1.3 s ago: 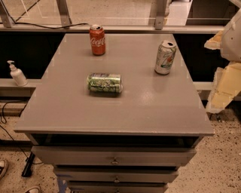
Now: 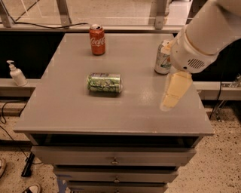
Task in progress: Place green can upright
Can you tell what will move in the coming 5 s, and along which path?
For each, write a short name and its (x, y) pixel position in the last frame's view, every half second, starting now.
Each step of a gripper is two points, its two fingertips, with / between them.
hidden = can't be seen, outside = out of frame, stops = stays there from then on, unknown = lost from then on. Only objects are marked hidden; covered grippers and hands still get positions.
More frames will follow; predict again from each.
green soda can: (105, 83) (105, 83) (105, 83) (105, 83) (105, 83) (107, 82) (110, 80) (115, 68) (122, 64) (130, 64) (136, 67)
robot gripper with yellow fingers: (165, 108)/(163, 50) (138, 104)/(139, 51) (111, 99)/(115, 53) (99, 101)/(105, 57) (88, 103)/(94, 62) (91, 95)/(95, 68) (95, 87)/(97, 74) (98, 72)/(101, 60) (106, 65)/(108, 53) (116, 61)/(117, 51) (124, 61)/(126, 52)

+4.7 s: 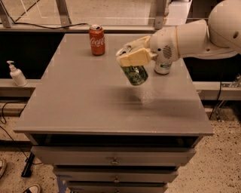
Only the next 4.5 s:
green soda can: (132, 66) (138, 68) (142, 71) (143, 75) (144, 76) (146, 78) (147, 79) (150, 81) stops
robot gripper with yellow fingers: (119, 61)/(120, 51) (127, 61)/(129, 52) (132, 64)/(135, 54) (135, 68)/(139, 57) (137, 70)/(142, 58) (139, 72)/(144, 59) (140, 74)/(147, 60) (146, 84)/(164, 58) (156, 87)/(176, 51) (185, 81)/(206, 33)

